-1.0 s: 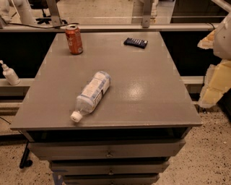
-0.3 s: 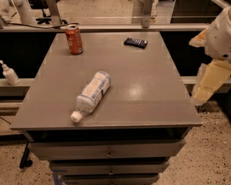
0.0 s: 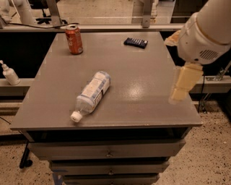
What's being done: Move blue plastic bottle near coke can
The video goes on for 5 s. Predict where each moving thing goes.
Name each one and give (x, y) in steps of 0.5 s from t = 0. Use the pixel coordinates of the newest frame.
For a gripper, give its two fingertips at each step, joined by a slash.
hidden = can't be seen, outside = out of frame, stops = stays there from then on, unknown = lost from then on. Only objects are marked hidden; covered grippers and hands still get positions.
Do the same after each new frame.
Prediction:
clear plastic bottle with blue label: (92, 95) (92, 95) (92, 95) (92, 95) (92, 94) (91, 93) (96, 91) (106, 82) (121, 64) (120, 62) (119, 60)
robot gripper with yellow fingers: (173, 102)/(165, 43) (148, 102)/(130, 44) (130, 103)/(102, 51) (118, 105)/(86, 58) (110, 104)/(82, 66) (104, 101)/(85, 75) (106, 98)/(92, 77) (116, 90)/(103, 68) (128, 73)/(120, 52) (127, 71)/(120, 50) (126, 70)/(120, 48)

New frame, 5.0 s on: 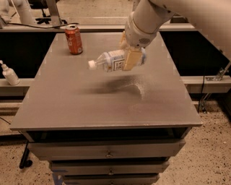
clear plastic bottle with blue label: (119, 60) (115, 57) (109, 52) (101, 47) (95, 45) (90, 44) (88, 43) (88, 44) (94, 49) stops
robot gripper with yellow fingers: (126, 70)/(120, 48) (121, 66)/(116, 45) (115, 60)/(111, 41) (108, 54)/(103, 36) (102, 52)/(96, 34) (97, 52)/(91, 34) (94, 51)/(88, 33) (94, 52)/(86, 29) (97, 59)/(86, 20) (103, 60)/(92, 19) (115, 62)/(108, 18)

